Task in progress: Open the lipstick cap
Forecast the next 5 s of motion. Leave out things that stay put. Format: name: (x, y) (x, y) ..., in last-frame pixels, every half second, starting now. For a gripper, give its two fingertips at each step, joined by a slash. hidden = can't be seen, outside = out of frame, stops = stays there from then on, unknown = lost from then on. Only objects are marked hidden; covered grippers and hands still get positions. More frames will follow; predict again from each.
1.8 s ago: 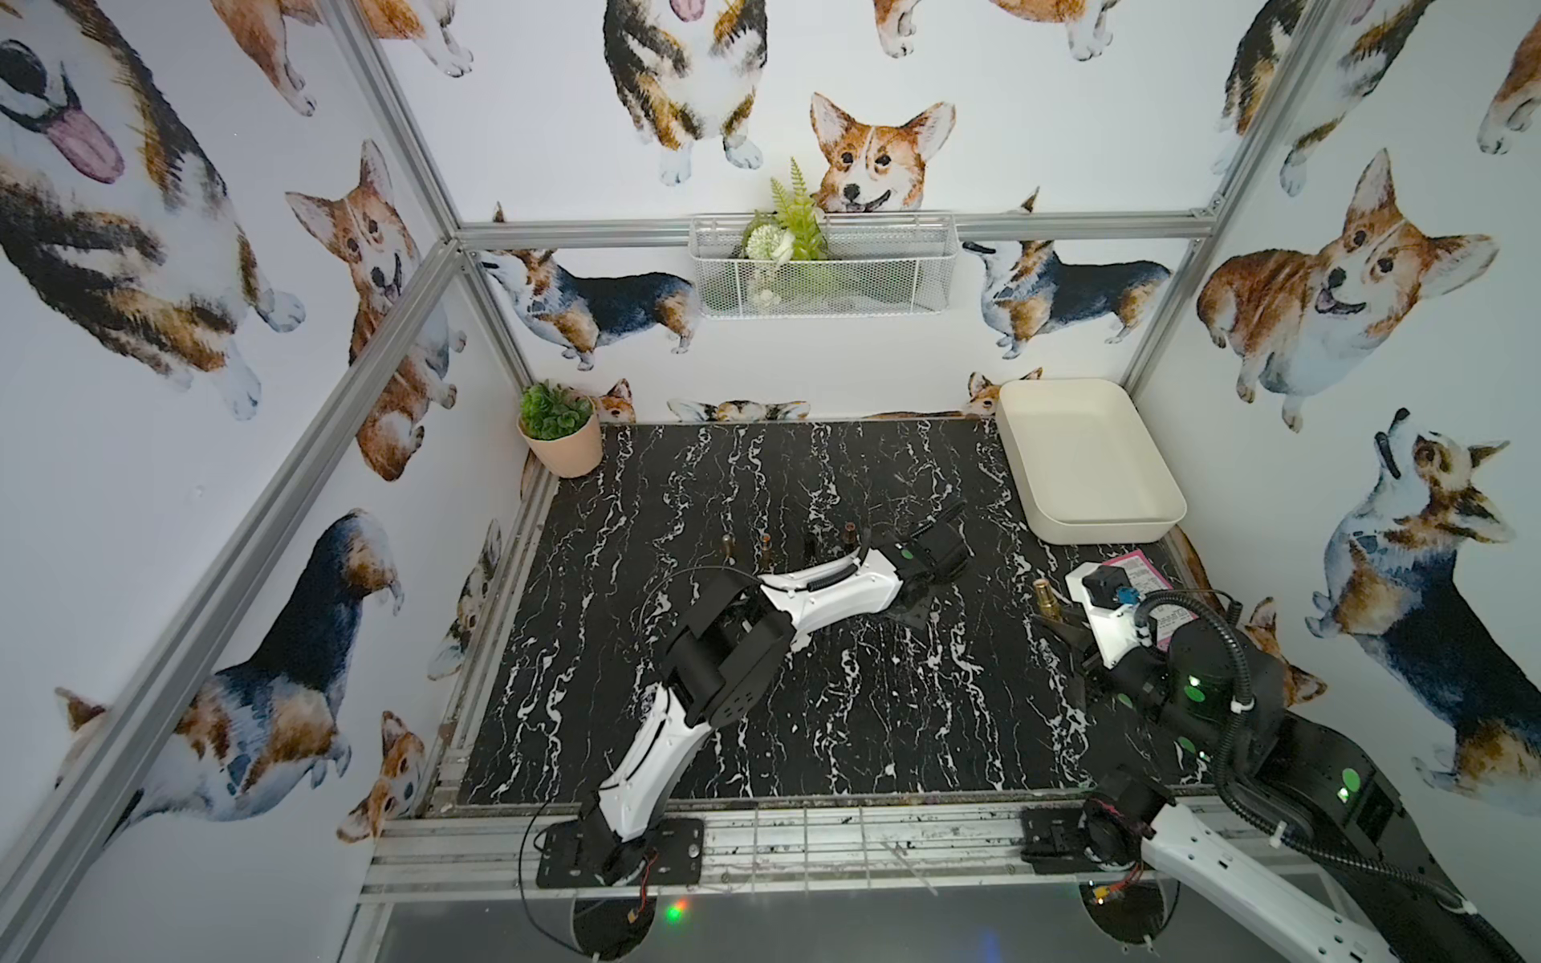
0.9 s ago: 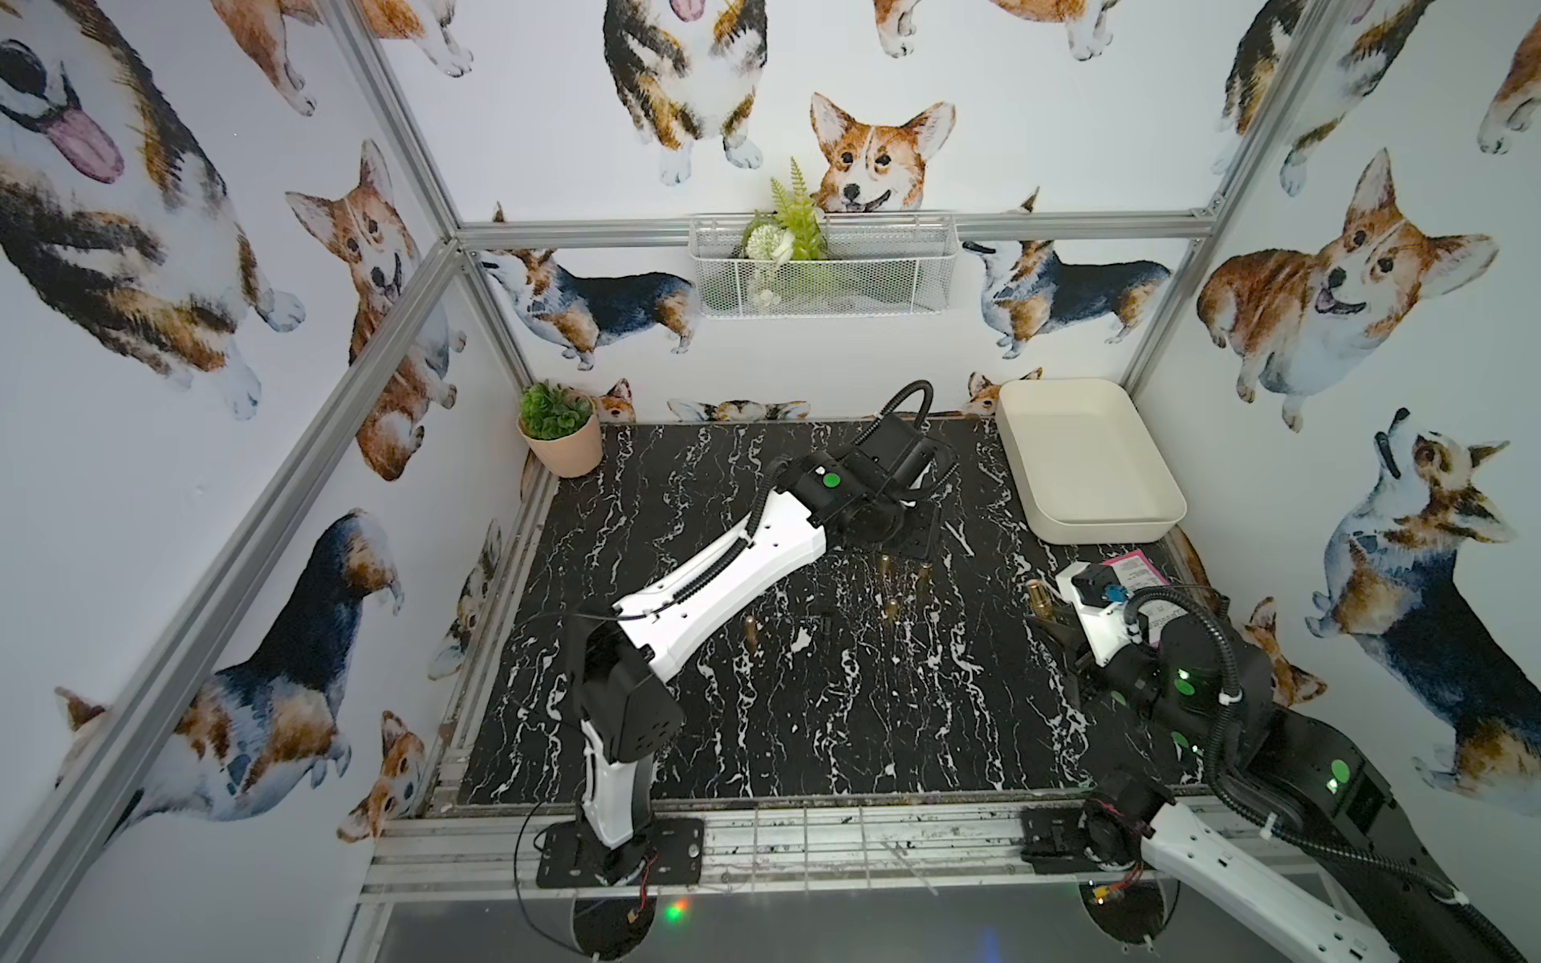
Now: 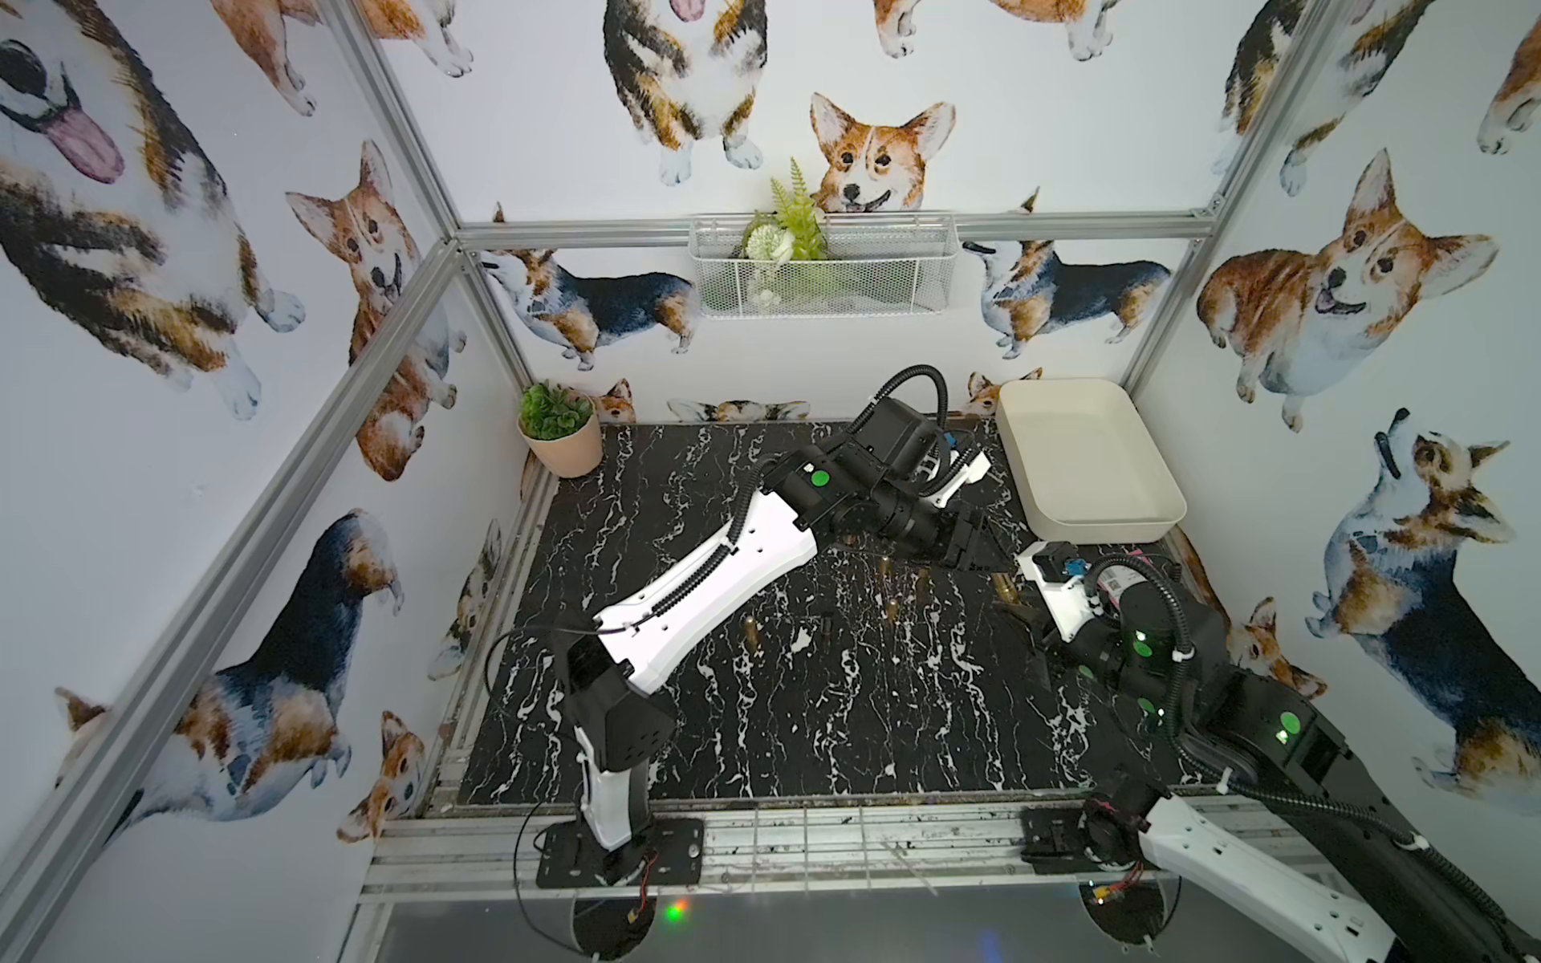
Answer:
gold lipstick tube: (1006, 592) (1005, 592) (1000, 590) (1001, 590) (994, 584) (979, 574) (951, 573) (941, 592) hidden hidden hidden
left gripper: (1004, 559)/(992, 575) (1004, 565)/(990, 581) (1000, 570)/(988, 583) (999, 572)/(989, 583) (993, 568)/(982, 576) (980, 560)/(967, 567) (956, 563)/(942, 566) (948, 593)/(934, 588) stops
right gripper: (1006, 607)/(1021, 597) (1005, 607)/(1019, 597) (1002, 605)/(1015, 595) (1000, 607)/(1017, 593) (1004, 611)/(1024, 594) (1020, 616)/(1039, 600) (1059, 626)/(1078, 612) (1074, 626)/(1094, 612) stops

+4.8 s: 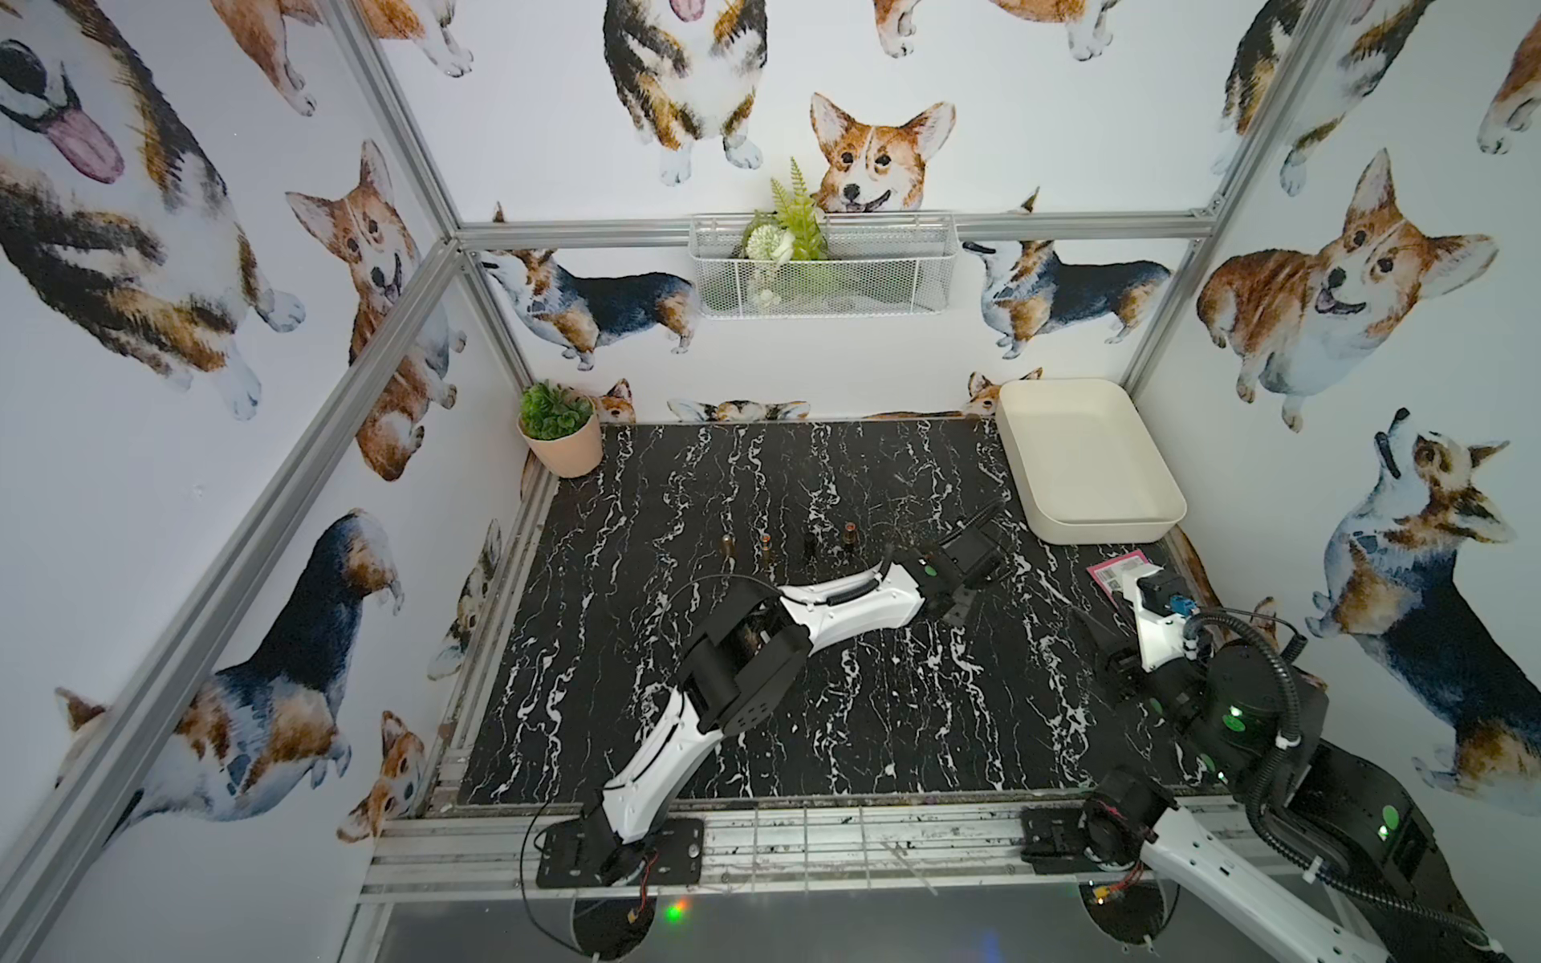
black lipstick cap: hidden hidden (828, 619) (828, 619) (828, 619) (828, 619) (828, 619) (829, 610) (830, 596) (831, 581) (821, 575)
left gripper: (951, 599)/(927, 587) (951, 597)/(927, 585) (898, 559)/(872, 551) (855, 593)/(829, 586) (841, 612)/(814, 605) (840, 616)/(819, 611) (836, 616)/(821, 612) (836, 607)/(822, 602) (837, 592)/(823, 587) (838, 576)/(823, 572) (828, 569)/(813, 567)
right gripper: (1071, 626)/(1091, 612) (1071, 626)/(1091, 612) (1028, 604)/(1047, 590) (978, 597)/(998, 583) (966, 598)/(985, 583) (968, 599)/(987, 585) (966, 599)/(985, 585) (961, 603)/(980, 588) (954, 608)/(972, 592) (947, 614)/(964, 597) (933, 622)/(950, 605)

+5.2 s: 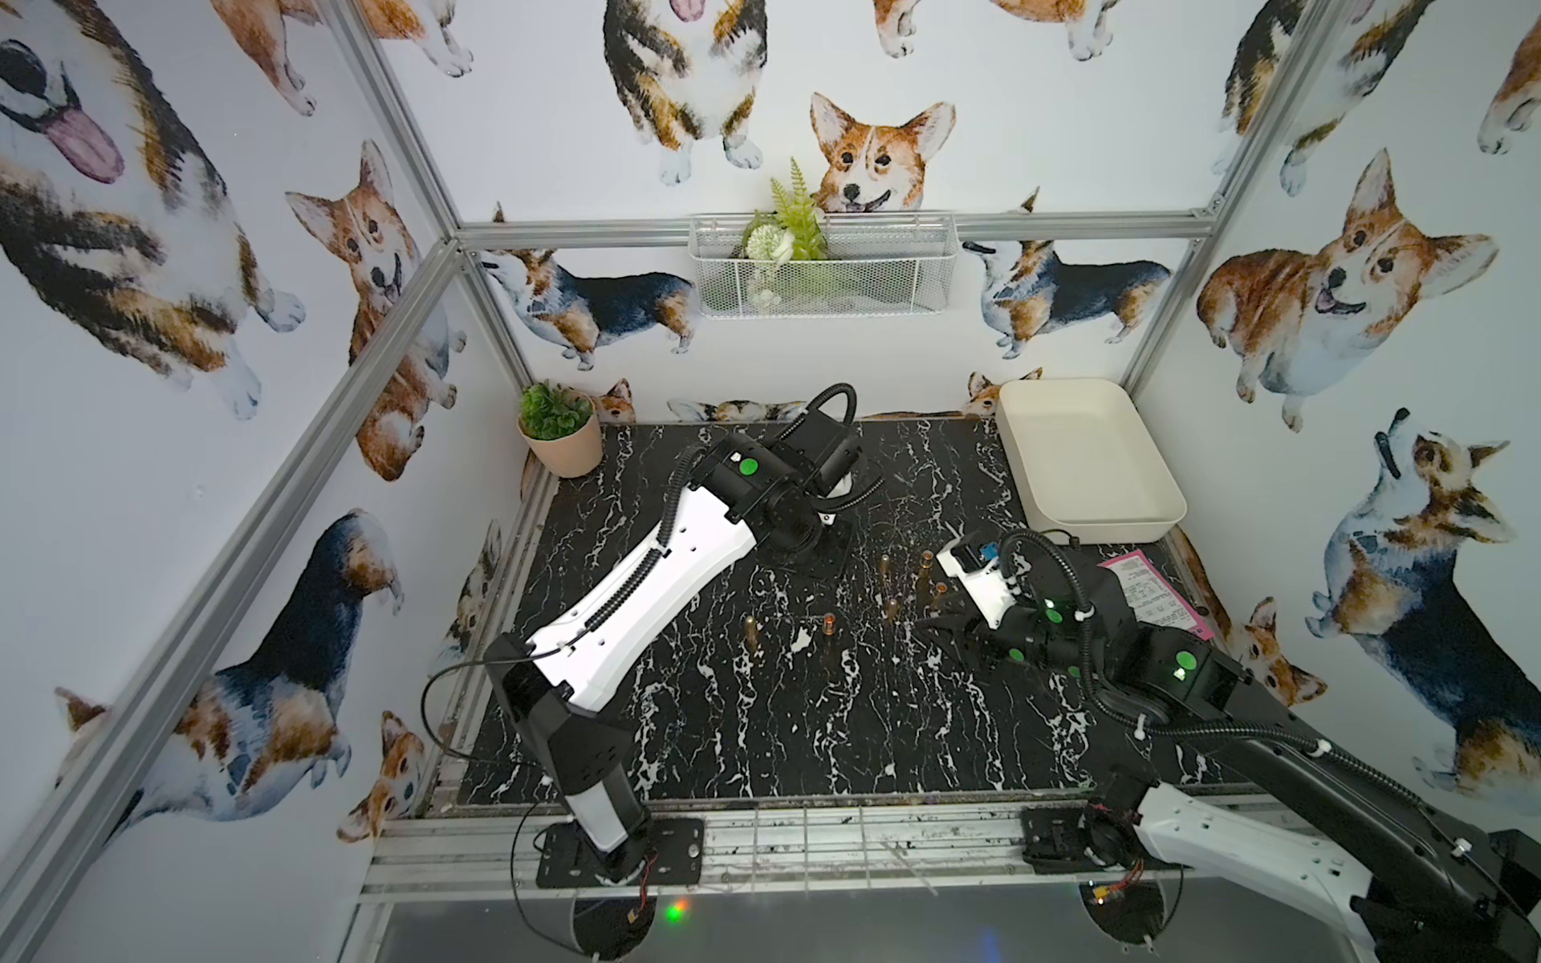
left gripper: (824, 566)/(809, 566) (804, 583)/(790, 578) (805, 587)/(789, 582) (809, 583)/(787, 577) (808, 572)/(781, 565) (786, 551)/(759, 546) (760, 610)/(734, 605) (759, 622)/(733, 617) stops

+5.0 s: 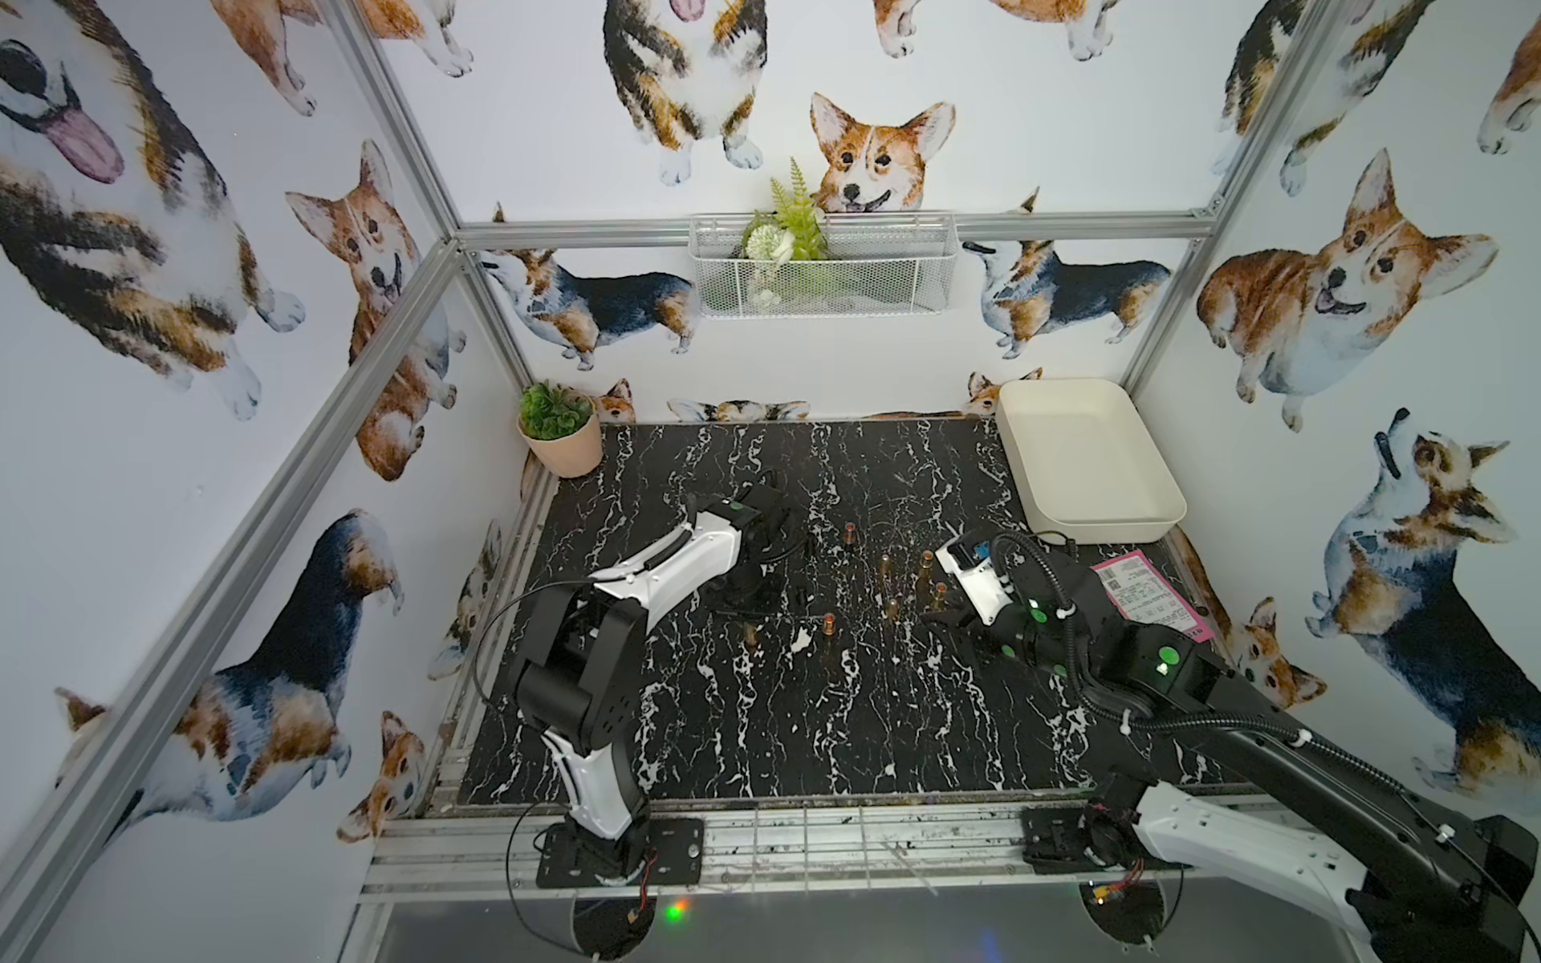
gold lipstick cap: (749, 628) (785, 590) (825, 606) (841, 617) (848, 617) (855, 615) (851, 611) (840, 605) (766, 621) (736, 630) (725, 638)
gold lipstick tube: (751, 638) (792, 597) (836, 613) (853, 622) (861, 622) (869, 620) (875, 620) (880, 621) (898, 609) (910, 597) (910, 597)
left gripper: (756, 624)/(742, 621) (787, 580)/(775, 587) (825, 596)/(815, 605) (841, 607)/(831, 617) (848, 607)/(838, 618) (855, 605)/(845, 617) (849, 601)/(840, 613) (836, 596)/(828, 608) (770, 612)/(756, 616) (743, 623)/(729, 623) (732, 631)/(717, 628)
right gripper: (925, 621)/(941, 604) (905, 633)/(920, 614) (869, 635)/(882, 616) (856, 636)/(868, 616) (862, 633)/(872, 616) (871, 630)/(879, 616) (878, 631)/(886, 619) (885, 635)/(894, 623) (901, 626)/(913, 614) (913, 612)/(925, 602) (913, 612)/(925, 602)

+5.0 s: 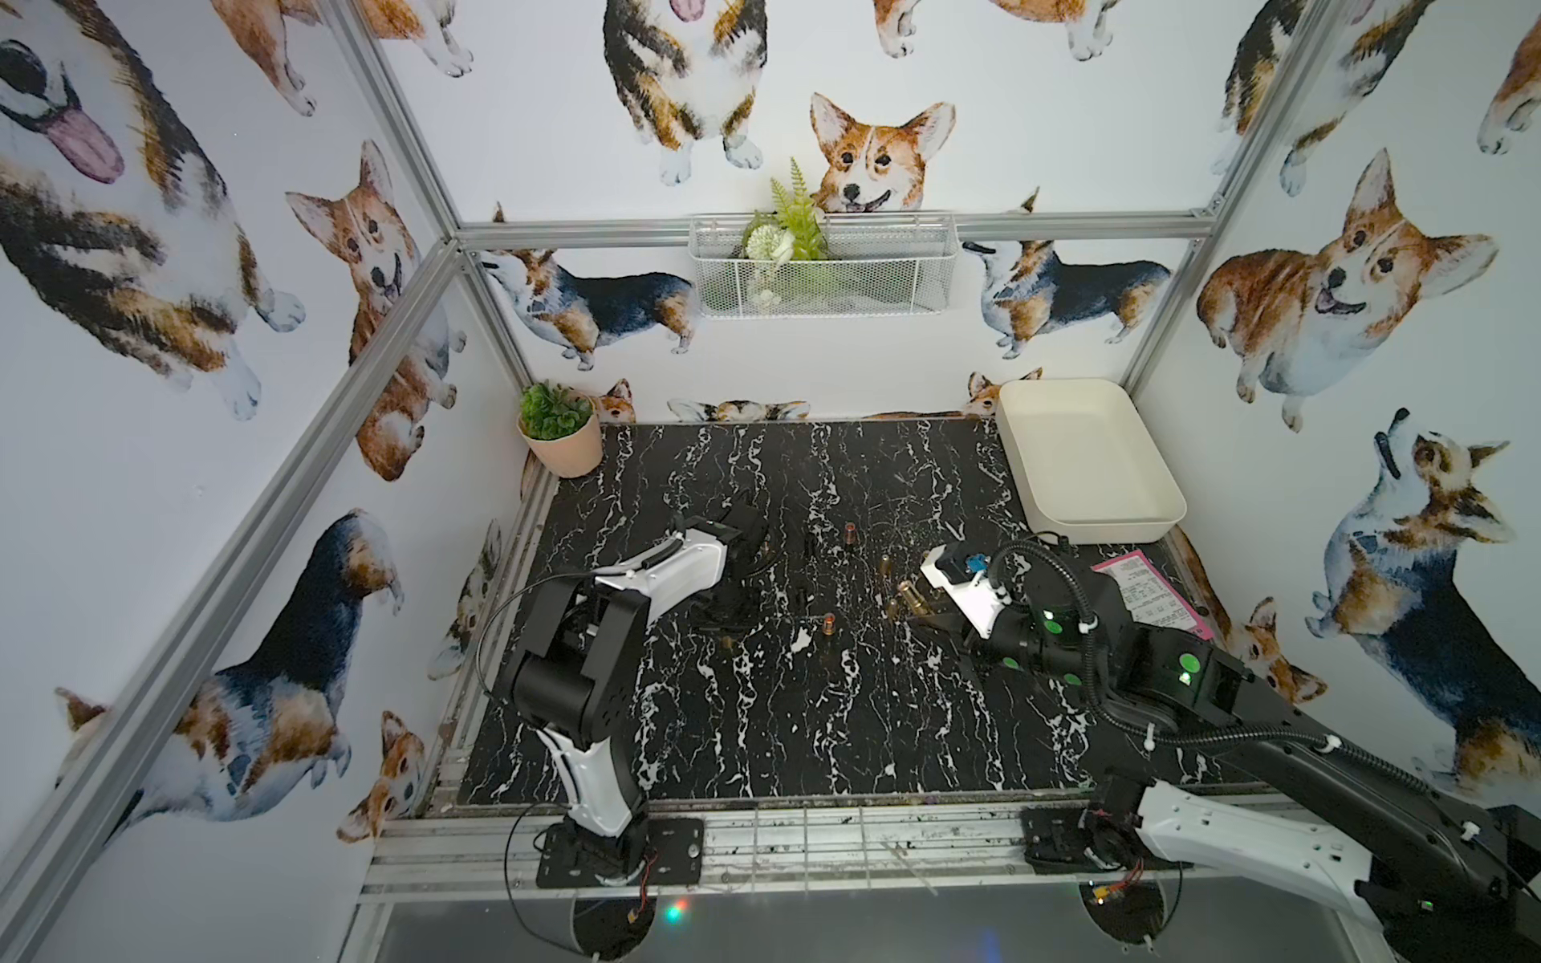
gold lipstick tube: (910, 597) (910, 597) (910, 597) (889, 599) (874, 595) (875, 596) (876, 597) (876, 597) (872, 593) (838, 582) (777, 600)
left gripper: (732, 631)/(717, 628) (736, 629)/(711, 624) (735, 586)/(708, 581) (781, 543)/(766, 559) (844, 547)/(832, 566) (859, 560)/(846, 578) (873, 573)/(859, 590) (874, 578)/(862, 590) (869, 577)/(859, 586) (837, 569)/(824, 577) (782, 594)/(768, 593)
right gripper: (913, 612)/(925, 602) (913, 612)/(925, 602) (913, 612)/(925, 602) (893, 615)/(903, 604) (879, 612)/(889, 599) (879, 612)/(889, 599) (879, 612)/(889, 599) (878, 612)/(889, 599) (881, 615)/(898, 599) (902, 622)/(919, 605) (918, 624)/(935, 607)

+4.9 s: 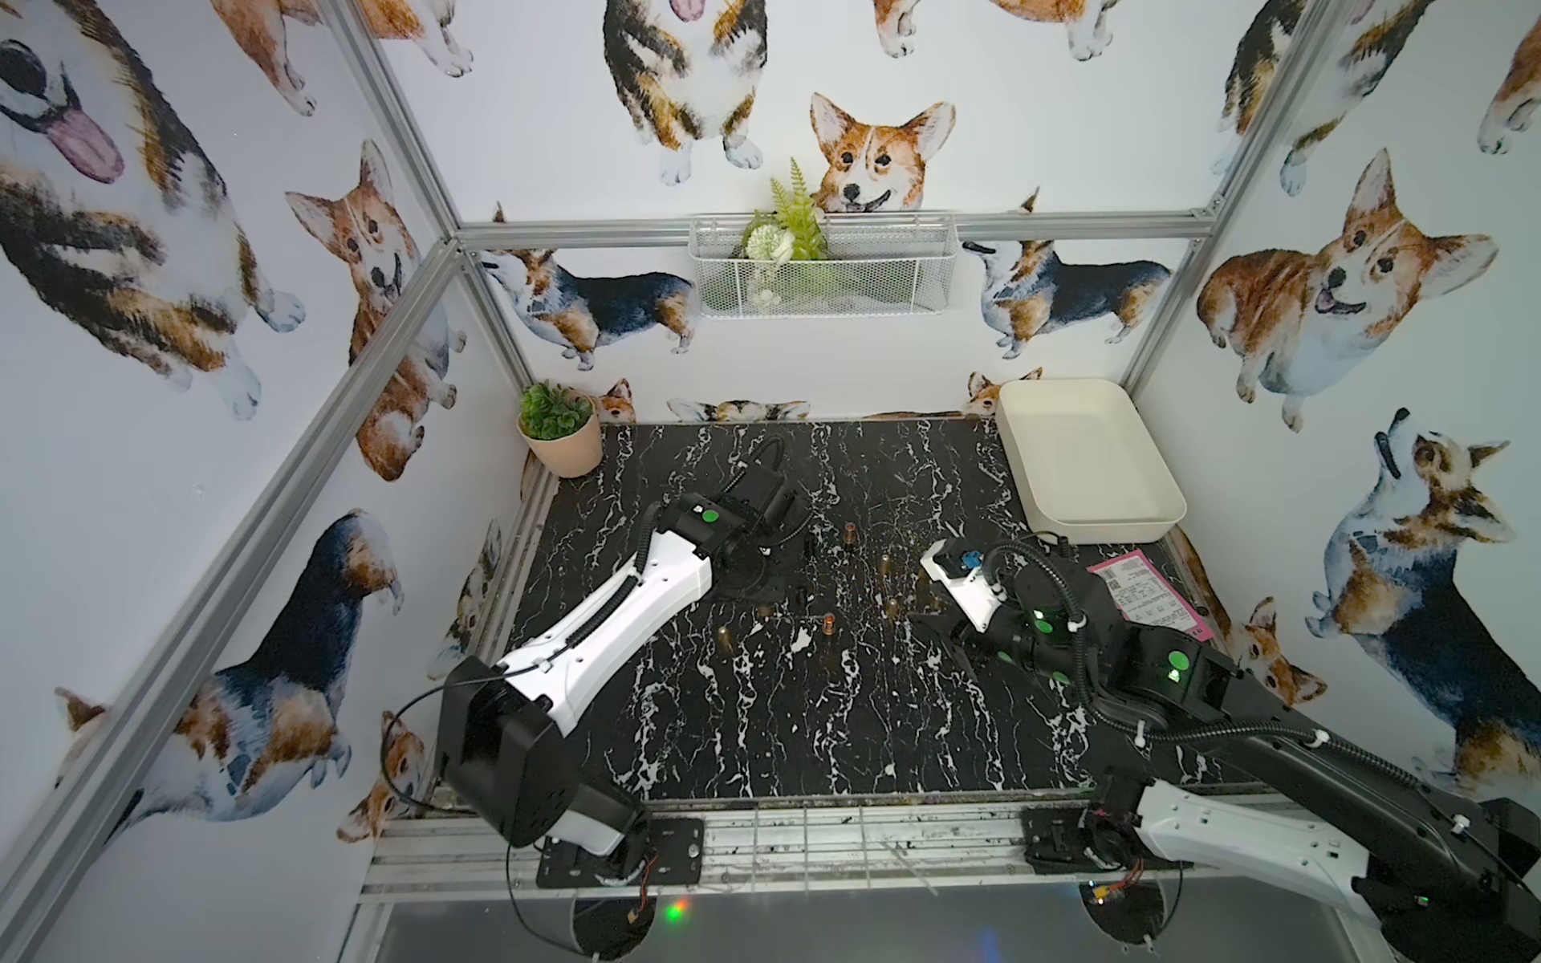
left gripper: (785, 592)/(770, 592) (771, 600)/(757, 596) (770, 602)/(755, 597) (770, 602)/(756, 597) (775, 604)/(751, 595) (783, 587)/(758, 580) (734, 561)/(708, 556) (626, 595)/(600, 595) (660, 585)/(636, 580) (689, 587)/(678, 570) (696, 587)/(686, 568)
right gripper: (917, 624)/(934, 607) (919, 624)/(936, 607) (920, 625)/(937, 608) (920, 626)/(937, 609) (920, 626)/(937, 609) (922, 621)/(939, 604) (963, 537)/(975, 518) (1026, 587)/(1043, 573) (1030, 583)/(1047, 568) (1024, 585)/(1037, 568) (1017, 587)/(1027, 568)

